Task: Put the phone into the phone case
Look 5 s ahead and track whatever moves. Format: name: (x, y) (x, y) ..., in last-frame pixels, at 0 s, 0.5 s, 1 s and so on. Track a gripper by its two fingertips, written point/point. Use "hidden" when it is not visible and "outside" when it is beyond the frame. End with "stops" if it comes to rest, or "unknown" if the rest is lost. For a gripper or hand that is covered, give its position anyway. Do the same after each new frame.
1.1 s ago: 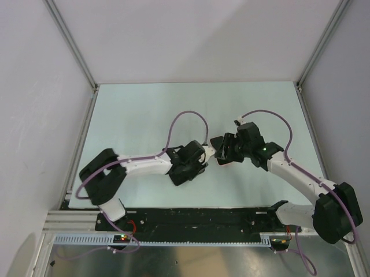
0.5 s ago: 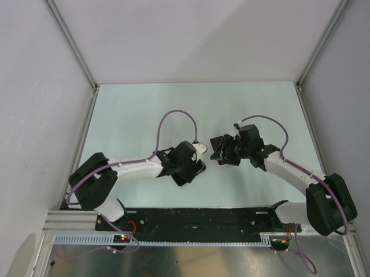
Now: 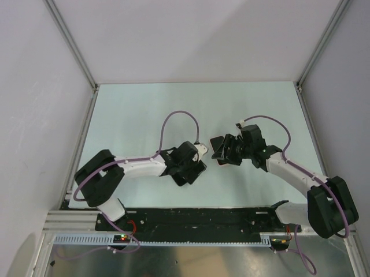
black phone: (188, 174) (188, 174) (188, 174) (187, 175) (187, 175) (187, 175) (189, 169) (193, 157) (195, 151) stops
robot's left gripper: (182, 164)/(195, 177) (186, 166)/(195, 174) (185, 165)/(195, 175) (184, 166)/(194, 175) (184, 166)/(194, 175) (184, 167)/(194, 175) (185, 164)/(196, 172) (191, 145)/(206, 144) (188, 150)/(201, 146) (187, 150)/(203, 146) (176, 142)/(195, 140)
robot's right gripper: (213, 156)/(221, 160) (210, 159)/(219, 163) (206, 160)/(213, 164) (200, 165)/(206, 168) (200, 166)/(202, 167) (200, 166)/(203, 167) (202, 159)/(211, 162) (220, 141)/(231, 146) (222, 143)/(234, 148) (222, 142)/(236, 148) (222, 142)/(238, 148)

